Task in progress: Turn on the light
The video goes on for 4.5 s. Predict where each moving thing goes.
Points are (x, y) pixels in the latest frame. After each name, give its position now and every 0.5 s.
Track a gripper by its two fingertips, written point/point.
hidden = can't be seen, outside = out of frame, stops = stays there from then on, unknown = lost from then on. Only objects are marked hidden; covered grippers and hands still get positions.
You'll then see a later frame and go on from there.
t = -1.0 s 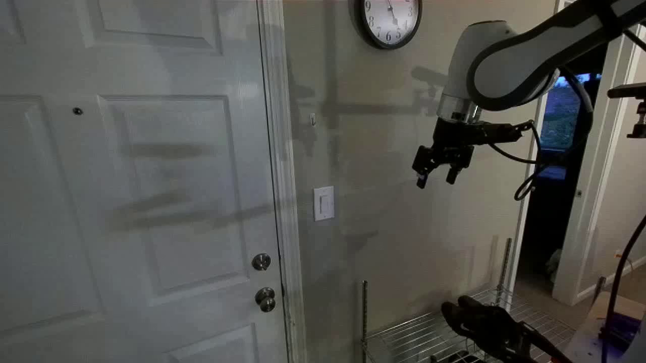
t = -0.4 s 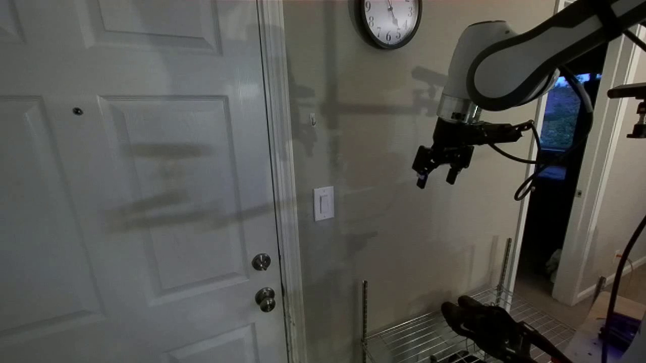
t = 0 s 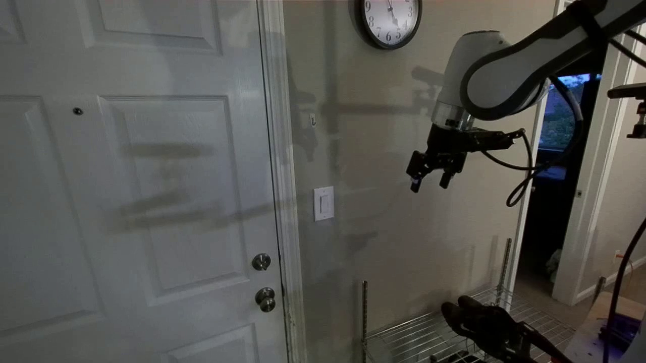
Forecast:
black robot gripper: (415, 191)/(443, 187) (380, 194)/(407, 192) (351, 196)/(378, 195) (348, 196)/(373, 195) (345, 197)/(369, 196) (341, 202)/(352, 202) (336, 201)/(339, 201) (332, 201)/(335, 201) (327, 201)/(330, 201) (324, 202)/(327, 202)

